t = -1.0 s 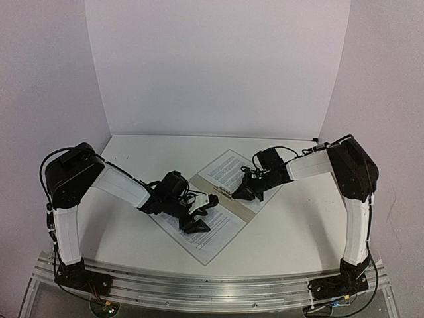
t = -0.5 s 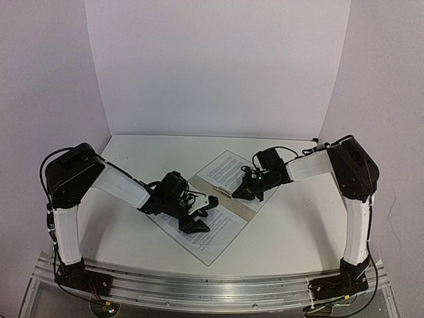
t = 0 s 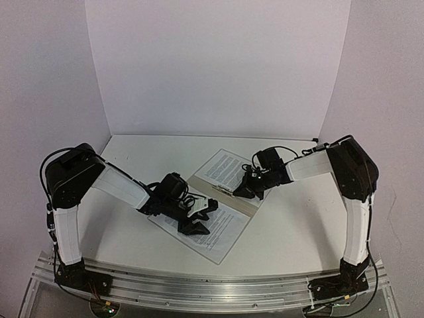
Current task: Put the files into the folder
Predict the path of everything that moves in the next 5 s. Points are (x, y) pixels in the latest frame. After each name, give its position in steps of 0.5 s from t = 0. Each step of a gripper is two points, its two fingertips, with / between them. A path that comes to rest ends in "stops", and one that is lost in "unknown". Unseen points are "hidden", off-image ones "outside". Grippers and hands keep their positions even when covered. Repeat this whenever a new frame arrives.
beige folder with metal clip: (218, 201) (217, 200) (217, 199) (218, 201) (219, 202) (218, 202) (216, 204) (198, 215) (191, 217) (194, 216) (197, 215)
printed sheet with heading: (201, 221) (201, 220) (201, 219) (202, 220) (202, 222) (201, 222) (195, 222) (162, 216) (155, 209) (157, 211) (160, 212)
printed sheet with dense paragraphs: (237, 177) (234, 174) (233, 173) (235, 175) (237, 177) (238, 178) (238, 182) (234, 212) (226, 222) (231, 219) (236, 216)
robot's left gripper: (208, 220)/(208, 233) (208, 220)/(208, 233) (208, 220)/(208, 233) (208, 222)/(208, 234) (208, 222)/(208, 235) (207, 215)/(205, 235) (149, 178)/(164, 175) (127, 208)/(144, 196) (121, 207)/(138, 198) stops
robot's right gripper: (236, 195)/(236, 195) (236, 194)/(236, 194) (234, 195)/(234, 195) (234, 195)/(235, 196) (234, 196)/(240, 200) (260, 150)/(274, 153) (261, 173)/(271, 174) (261, 211)/(278, 213) (185, 195)/(206, 196) (189, 215)/(207, 213) (201, 215)/(208, 215)

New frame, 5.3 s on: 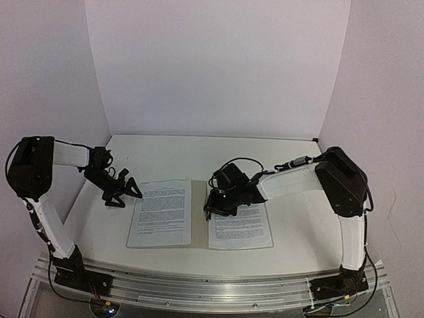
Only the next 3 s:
beige folder with metal clip: (199, 214) (197, 211) (194, 208) (193, 205) (203, 201) (208, 205) (209, 207)
printed sheet with heading: (162, 213) (160, 206) (158, 200) (161, 193) (185, 186) hidden hidden
printed sheet with dense paragraphs: (238, 215) (235, 213) (231, 211) (227, 209) (218, 209) hidden hidden
robot's left gripper: (125, 205)/(141, 196) (145, 201)/(155, 193) (150, 189)/(152, 188) (152, 178)/(157, 176) (173, 166)/(186, 165) (231, 177)/(243, 176) (158, 158)/(173, 154)
robot's right gripper: (207, 210)/(212, 212) (203, 206)/(207, 209) (201, 203)/(211, 208) (266, 204)/(271, 206) (258, 204)/(258, 204) (249, 200)/(249, 200) (280, 174)/(281, 174)

